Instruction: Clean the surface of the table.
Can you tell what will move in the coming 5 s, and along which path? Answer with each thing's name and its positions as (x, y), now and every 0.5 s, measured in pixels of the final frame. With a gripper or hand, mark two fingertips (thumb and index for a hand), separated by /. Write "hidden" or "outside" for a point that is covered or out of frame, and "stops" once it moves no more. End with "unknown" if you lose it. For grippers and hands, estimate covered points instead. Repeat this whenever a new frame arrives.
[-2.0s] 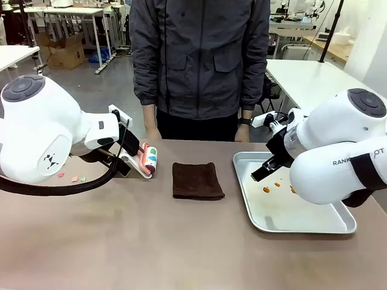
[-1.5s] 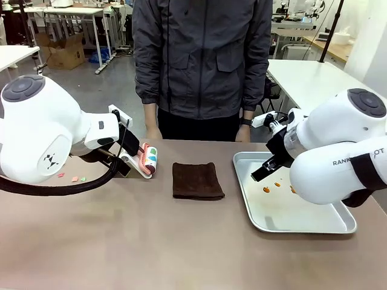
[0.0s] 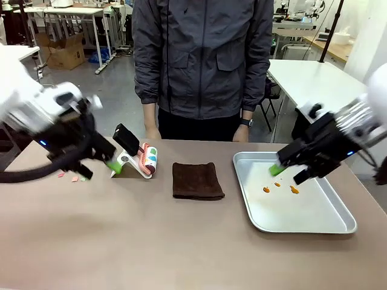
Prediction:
robot's left gripper: (119, 170)/(94, 177) (32, 117)/(21, 140) outside outside outside (2, 110)/outside (72, 99)/(54, 121) (111, 116)/(90, 133) (116, 124)/(96, 139) (116, 125)/(95, 140) (128, 131)/(107, 145)
robot's right gripper: (295, 181)/(272, 171) (367, 152)/(366, 123) outside outside outside outside (323, 157)/(310, 136) (242, 170)/(220, 158) (227, 184)/(203, 175) (226, 185)/(203, 176) (223, 180)/(198, 173)

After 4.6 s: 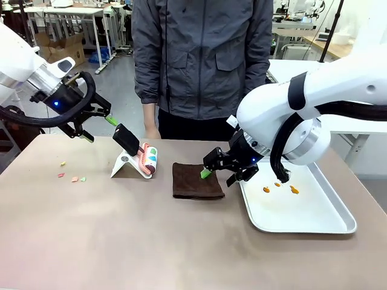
lint roller with black handle: (138, 150) (138, 150) (138, 150) (138, 150) (138, 150) (139, 150) (139, 149) (147, 132) (116, 115) (35, 91) (24, 111)
dark brown cloth: (197, 181) (197, 181) (197, 181) (197, 181) (196, 181) (195, 181) (194, 181) (200, 164) (234, 149) (318, 158) (339, 160)
robot's left gripper: (117, 126)/(96, 141) (129, 133)/(108, 147) (134, 134)/(114, 148) (134, 141)/(125, 147) (133, 142)/(130, 144) (134, 141)/(129, 144) (134, 140)/(129, 143) (139, 122)/(135, 127) (108, 106)/(105, 112) outside outside
robot's right gripper: (226, 185)/(203, 176) (222, 179)/(198, 173) (218, 179)/(194, 175) (212, 180)/(197, 179) (211, 182)/(199, 181) (205, 181)/(203, 181) (204, 180)/(202, 180) (198, 151)/(197, 150) (238, 138)/(238, 135) (330, 141)/(331, 138) (357, 147)/(358, 144)

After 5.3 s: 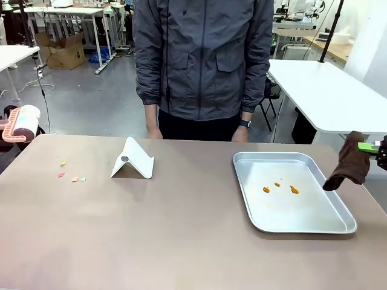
lint roller with black handle: (17, 124) (16, 124) (16, 124) (16, 124) (16, 124) (16, 124) (18, 136) (21, 149) (24, 161) (25, 164) (28, 162)
hand on the left: (162, 143)/(157, 149) (162, 143)/(157, 149) (164, 140)/(158, 147) (131, 122)/(106, 131) (124, 119)/(94, 128) (125, 119)/(93, 127) (123, 119)/(91, 128) (121, 119)/(89, 129) (117, 120)/(87, 130) (114, 123)/(84, 132) (111, 126)/(83, 136)
hand on the right: (232, 146)/(237, 153) (232, 146)/(236, 153) (230, 146)/(235, 152) (230, 146)/(235, 152) (230, 145)/(235, 152) (231, 145)/(236, 152) (230, 145)/(235, 152) (229, 145)/(234, 152) (228, 146)/(233, 152) (224, 145)/(229, 152) (217, 144)/(223, 151)
robot's left gripper: outside outside outside outside outside outside outside outside (1, 156)/outside (4, 158)/(2, 164) (9, 157)/(7, 162)

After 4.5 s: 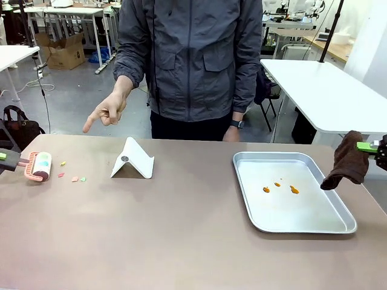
lint roller with black handle: (25, 164) (28, 162) (39, 161) (53, 160) (63, 159) (73, 158) (44, 152) (5, 158) (1, 157) (4, 166) (20, 166)
yellow paper scrap: (63, 163) (63, 163) hidden hidden hidden (99, 152) (69, 144) (19, 149) (5, 151) (19, 156) (44, 159)
pink paper scrap: (61, 175) (61, 175) hidden hidden hidden hidden hidden (12, 167) (1, 169) (13, 173) hidden
hand on the left: (114, 123)/(84, 132) (111, 126)/(83, 136) (133, 126)/(123, 129) (139, 138)/(133, 143) (140, 141)/(134, 148) (141, 142)/(136, 149) (154, 141)/(149, 149) (167, 142)/(161, 149) stops
hand on the right: (224, 145)/(229, 152) (217, 144)/(223, 151) (214, 142)/(220, 149) (216, 142)/(222, 149) (219, 143)/(225, 150) (223, 143)/(228, 150) (227, 145)/(233, 152) (235, 146)/(240, 153) stops
robot's left gripper: (4, 158)/(2, 164) (9, 157)/(7, 162) (24, 156)/(22, 161) (39, 157)/(37, 161) (57, 159)/(55, 164) (62, 158)/(60, 163) (23, 134)/(24, 141) outside outside outside (1, 162)/(0, 167)

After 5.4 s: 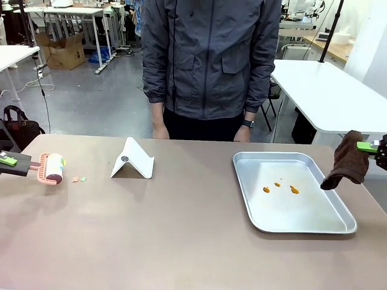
lint roller with black handle: (33, 167) (34, 169) (40, 169) (53, 167) (68, 164) (64, 152) (25, 145) (7, 173) stops
yellow paper scrap: (64, 162) (64, 167) (65, 168) hidden (85, 157) (86, 143) (47, 130) (12, 157) stops
pink paper scrap: hidden hidden hidden hidden (87, 167) (86, 154) (41, 146) (2, 177) stops
robot's left gripper: (15, 165)/(13, 170) (16, 167)/(14, 172) (23, 167)/(20, 172) (41, 165)/(38, 170) (57, 162)/(53, 166) (54, 149)/(52, 154) outside outside stops

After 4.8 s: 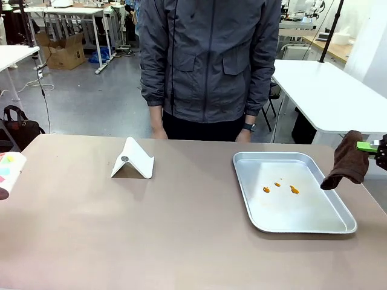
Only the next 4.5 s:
dark brown cloth: (348, 161) (346, 163) (331, 169) (315, 175) (304, 181) (291, 183) (276, 186) (272, 190) (287, 186) (300, 184)
robot's right gripper: (356, 149)/(357, 146) (352, 151)/(352, 148) (327, 152)/(326, 151) (319, 164)/(317, 163) (301, 172)/(299, 172) (281, 178)/(280, 177) (263, 183)/(261, 182) (262, 191)/(260, 190) (281, 185)/(279, 184) (293, 177)/(292, 176)

